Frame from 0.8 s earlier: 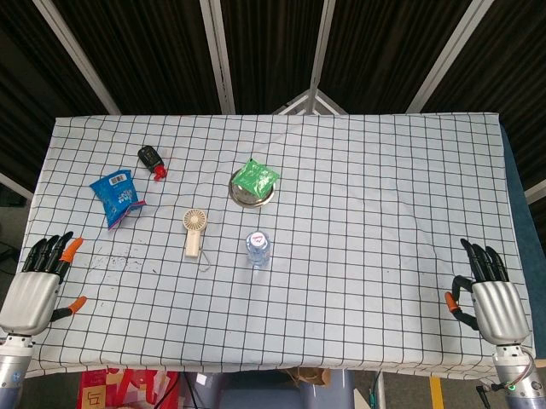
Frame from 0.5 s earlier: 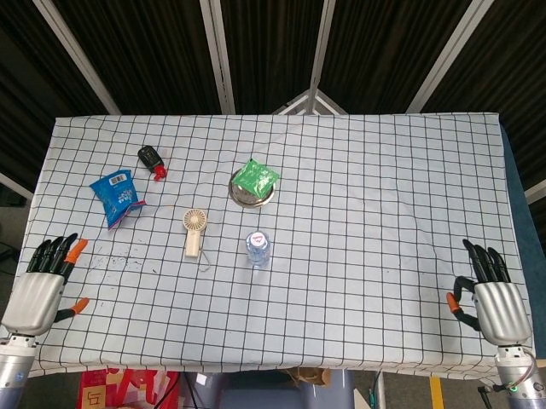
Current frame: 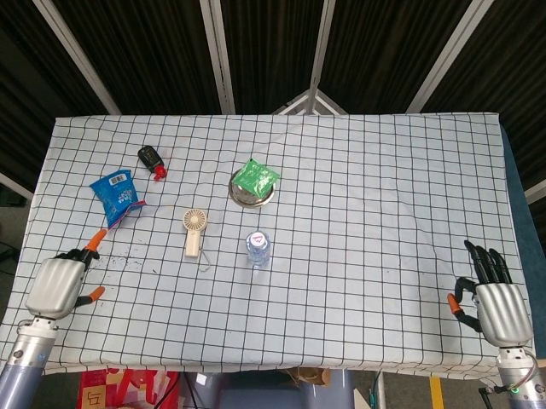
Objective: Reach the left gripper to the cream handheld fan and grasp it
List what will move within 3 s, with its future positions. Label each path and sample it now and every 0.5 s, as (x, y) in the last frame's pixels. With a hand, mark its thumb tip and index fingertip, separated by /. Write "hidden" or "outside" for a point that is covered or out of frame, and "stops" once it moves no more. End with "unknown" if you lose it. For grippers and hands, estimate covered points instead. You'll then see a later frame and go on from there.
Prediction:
left robot hand: (103, 288)/(105, 230) (143, 274)/(149, 229) (174, 265)/(183, 228) (181, 266)/(192, 229) (182, 267)/(192, 230) (182, 269)/(192, 231) (184, 261)/(193, 222)

